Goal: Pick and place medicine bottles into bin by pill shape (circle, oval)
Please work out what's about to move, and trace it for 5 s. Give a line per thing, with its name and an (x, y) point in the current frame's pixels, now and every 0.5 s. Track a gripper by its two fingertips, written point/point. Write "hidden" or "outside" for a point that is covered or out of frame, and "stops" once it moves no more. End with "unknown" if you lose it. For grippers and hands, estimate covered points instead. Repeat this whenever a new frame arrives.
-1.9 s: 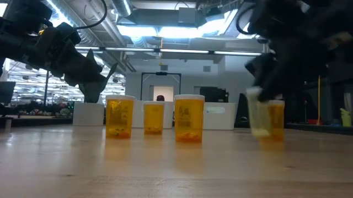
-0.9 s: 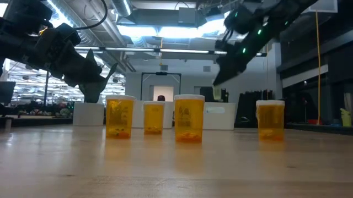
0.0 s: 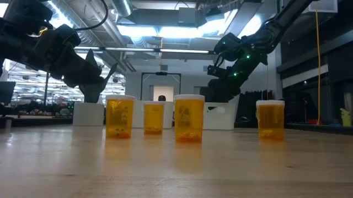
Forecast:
amber pill bottle with white cap: (270, 120) (270, 120) (270, 120) (270, 120) (268, 120) (264, 119) (252, 119) (229, 119) (195, 118) (181, 118) (181, 118)
robot's left gripper: (105, 82)/(102, 74) (105, 82)/(102, 74) (105, 82)/(102, 74) (105, 82)/(102, 74) (105, 82)/(102, 74) (105, 82)/(102, 74) (105, 82)/(102, 74) (105, 82)/(102, 74) (105, 82)/(102, 74) (107, 74)/(103, 64) (110, 52)/(99, 39)
robot's right gripper: (209, 109)/(212, 109) (209, 109)/(212, 108) (217, 82)/(220, 84) (254, 55)/(252, 61) (315, 99)/(306, 104) (292, 108)/(283, 113) (281, 120)/(273, 121) (236, 122)/(234, 121) (194, 117)/(197, 116) (231, 96)/(232, 97) (256, 82)/(255, 85)

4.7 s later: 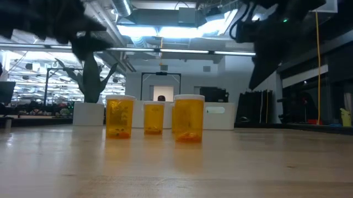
amber pill bottle with white cap: (120, 117) (120, 117) (125, 117) (145, 117) (152, 117) (154, 118) (156, 118) (156, 118) (156, 118) (153, 118) (145, 117)
amber pill bottle with white cap: (189, 119) (189, 119) (189, 119) (189, 119) (189, 119) (189, 119) (189, 119) (189, 119) (186, 119) (172, 118) (163, 118)
robot's left gripper: (113, 47)/(107, 32) (102, 68)/(92, 54) (86, 126)/(89, 118) (138, 110)/(146, 109) (145, 113)/(156, 114) (141, 117)/(148, 114) (141, 113)/(148, 109) (143, 112)/(147, 109) (141, 112)/(145, 109) stops
robot's right gripper: (251, 87)/(251, 90) (260, 84)/(258, 87) (275, 91)/(270, 92) (274, 90)/(270, 92) (274, 90)/(270, 92) (275, 91)/(270, 92) (262, 85)/(254, 93) (257, 106)/(247, 116) (210, 108)/(206, 120) (180, 117)/(184, 120) (175, 115)/(181, 119)

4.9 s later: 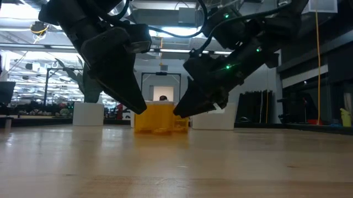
amber pill bottle with white cap: hidden hidden hidden hidden hidden hidden hidden hidden (162, 116) (164, 97) (168, 70)
robot's left gripper: (140, 112)/(143, 109) (141, 111)/(144, 109) (141, 111)/(144, 109) (127, 66)/(127, 61) (127, 57)/(132, 56) (132, 73)/(138, 73) (140, 94)/(140, 96) (150, 114)/(150, 115) (160, 112)/(162, 113) (167, 87)/(169, 86) (160, 84)/(164, 84)
robot's right gripper: (175, 114)/(181, 117) (190, 114)/(195, 116) (190, 115)/(197, 118) (192, 118)/(202, 119) (197, 123)/(206, 126) (217, 78)/(220, 93) (248, 60)/(244, 75) (247, 62)/(243, 76) (249, 64)/(245, 78) (249, 65)/(246, 78) (252, 68)/(248, 81)

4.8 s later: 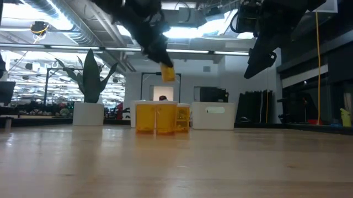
amber pill bottle with white cap: (146, 117) (146, 117) (146, 117) (146, 117) (146, 117) (146, 117) (148, 117) (147, 110) (145, 101) (144, 98) (146, 107)
amber pill bottle with white cap: (168, 70) hidden hidden hidden hidden hidden hidden hidden hidden (156, 115) (156, 115)
robot's left gripper: (168, 67)/(172, 67) (160, 99)/(164, 100) (156, 105)/(163, 105) (165, 78)/(171, 77) (134, 69)/(135, 64) (126, 107)/(125, 107) (149, 121)/(148, 122) (151, 119)/(151, 119) (150, 76)/(153, 76) (145, 104)/(149, 104) (149, 112)/(154, 112)
robot's right gripper: (250, 65)/(246, 79) (254, 71)/(250, 84) (254, 71)/(250, 83) (254, 71)/(250, 83) (254, 71)/(250, 83) (254, 71)/(250, 83) (253, 71)/(250, 83) (254, 71)/(250, 83) (253, 70)/(249, 83) (250, 68)/(246, 81) (250, 68)/(246, 81)

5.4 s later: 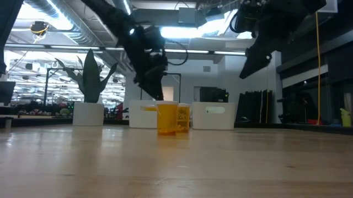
robot's left gripper: (157, 99)/(162, 98) (137, 86)/(138, 86) (115, 68)/(113, 68) (91, 77)/(91, 78) (92, 86)/(95, 87) (100, 82)/(104, 84) (101, 81)/(105, 83) stops
robot's right gripper: (247, 67)/(242, 79) (222, 97)/(220, 100) (190, 120)/(193, 119) (172, 111)/(177, 111) (171, 108)/(175, 109) (155, 68)/(159, 69) (162, 98)/(166, 98) (158, 102)/(163, 102) (158, 101)/(163, 102) (158, 101)/(163, 102) (163, 67)/(165, 73)

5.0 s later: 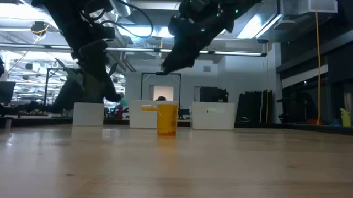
amber pill bottle with white cap: (168, 118) (168, 118) (168, 118) (168, 118) (168, 118) (168, 118) (168, 118) (168, 118) (168, 118) (163, 111) (153, 80)
robot's right gripper: (163, 67)/(165, 73) (187, 90)/(183, 93) (192, 100)/(190, 102) (191, 100)/(189, 101) (191, 100)/(189, 101) (190, 99)/(188, 101) (189, 99)/(188, 101) (185, 101)/(186, 104) (164, 108)/(168, 110) (160, 104)/(164, 106) (147, 59)/(152, 61)

